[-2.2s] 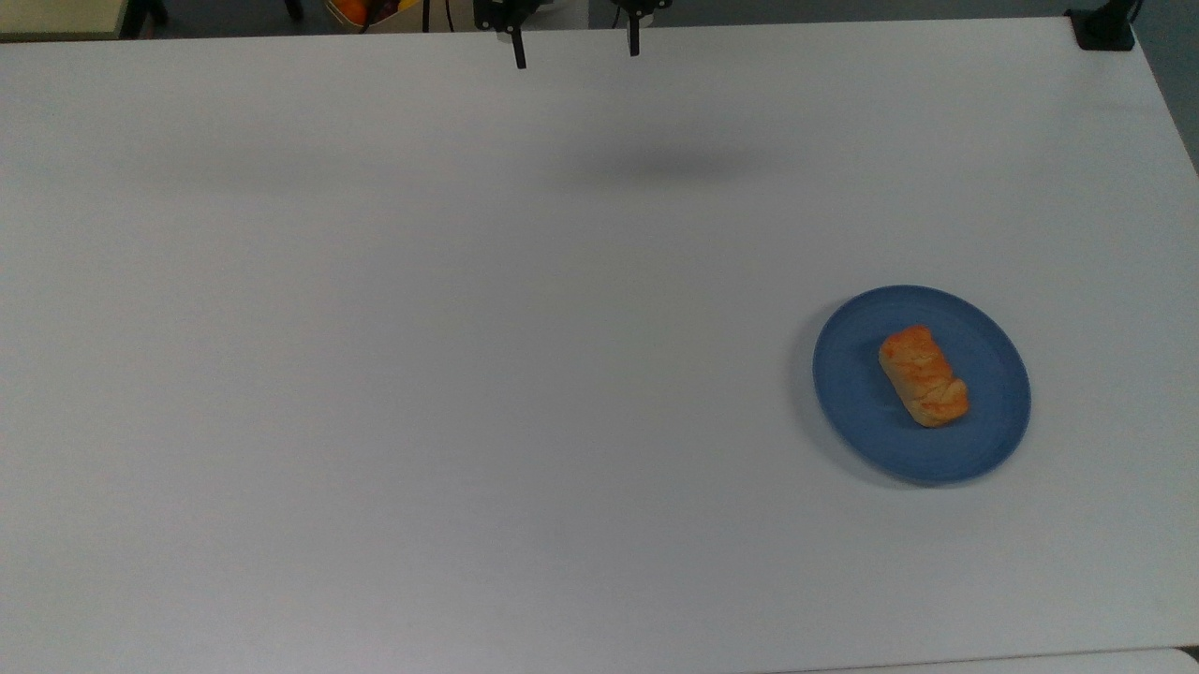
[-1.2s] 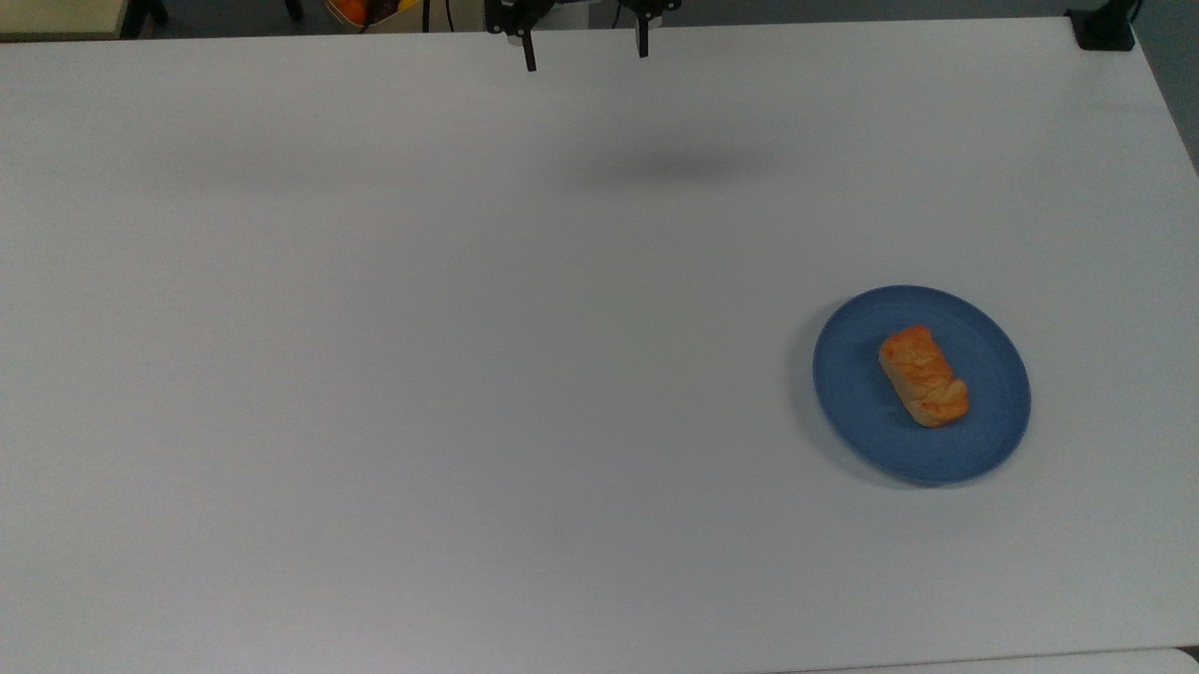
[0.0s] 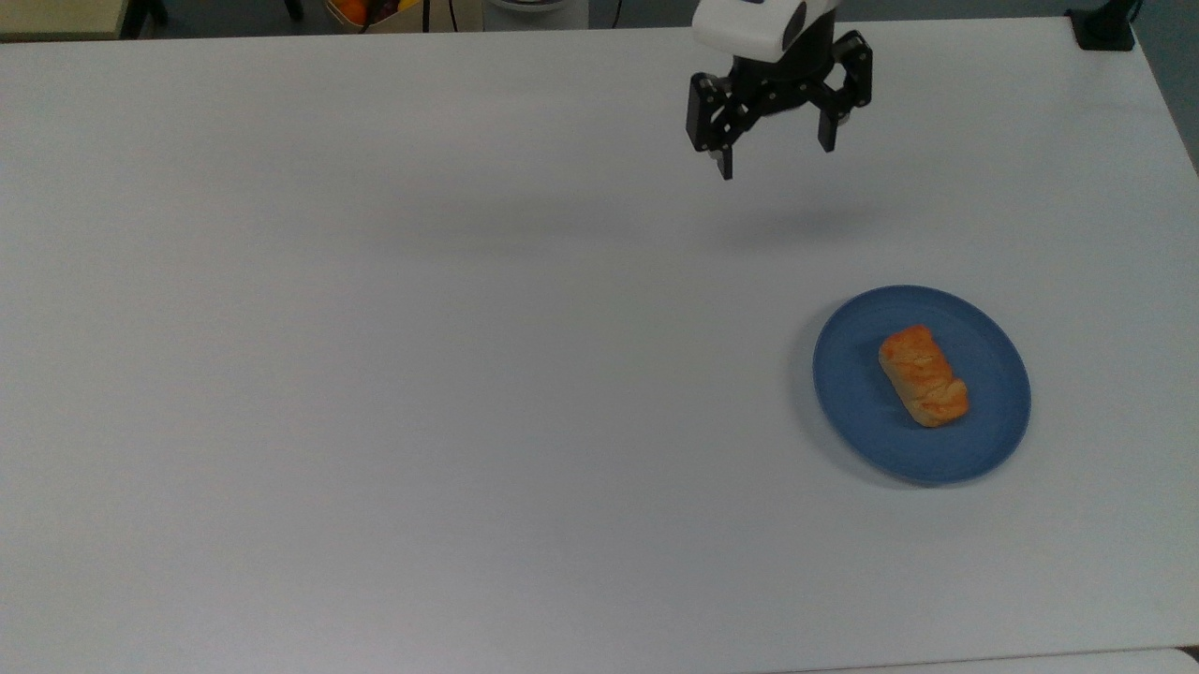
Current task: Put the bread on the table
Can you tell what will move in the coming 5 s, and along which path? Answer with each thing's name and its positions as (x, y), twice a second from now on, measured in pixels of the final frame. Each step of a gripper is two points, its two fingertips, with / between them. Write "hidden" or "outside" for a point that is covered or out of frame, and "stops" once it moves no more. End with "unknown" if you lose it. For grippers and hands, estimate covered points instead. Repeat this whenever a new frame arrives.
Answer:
golden bread pastry: (924, 376) (924, 376) (924, 376) (924, 376) (924, 376) (925, 376) (929, 378) (937, 378) (943, 316) (902, 205) (848, 110)
gripper: (730, 171)/(822, 146) (811, 245)/(903, 220) (854, 310)/(940, 290) (878, 346)/(960, 328) (892, 357)/(972, 338) (879, 366)/(956, 353) (890, 374)/(934, 366) (906, 371)/(947, 364) (905, 323)/(955, 320) (862, 191)/(913, 192) (822, 91)/(867, 88)

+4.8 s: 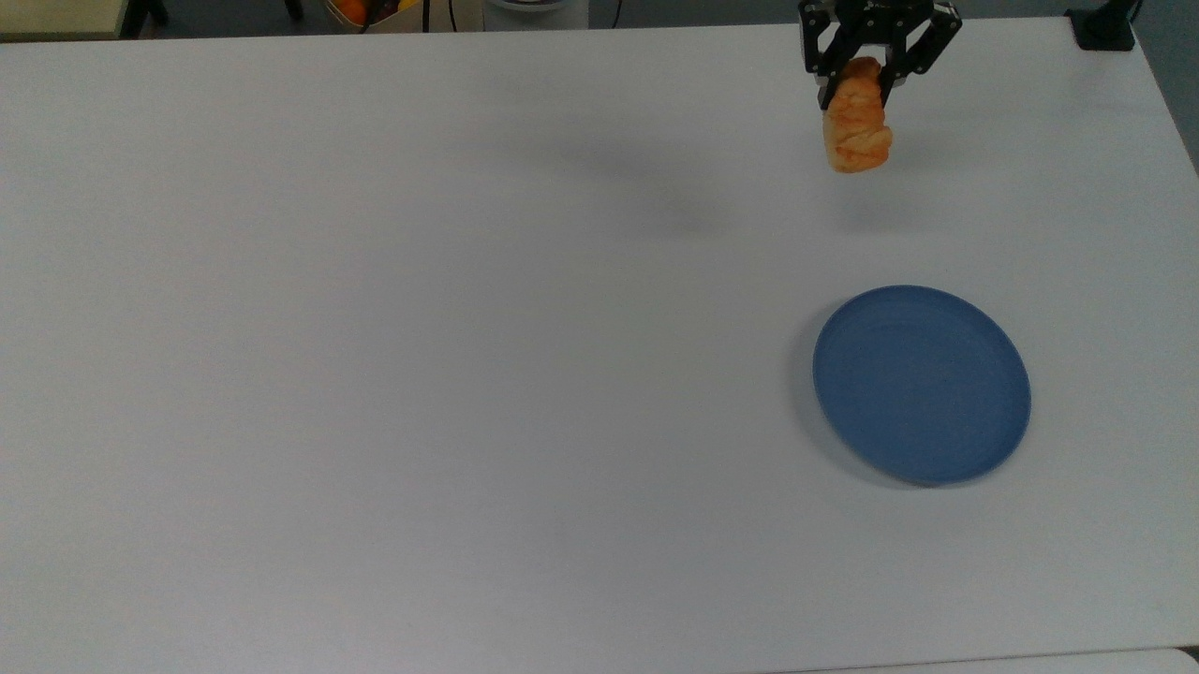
golden bread pastry: (856, 116) (830, 97) (852, 107) (864, 129) stops
gripper: (829, 105)/(876, 105) (807, 87)/(847, 83) (830, 100)/(867, 91) (844, 123)/(881, 114) (840, 131)/(885, 126) (842, 117)/(913, 114) (838, 68)/(923, 77) (752, 15)/(850, 21) outside outside (531, 5)/outside

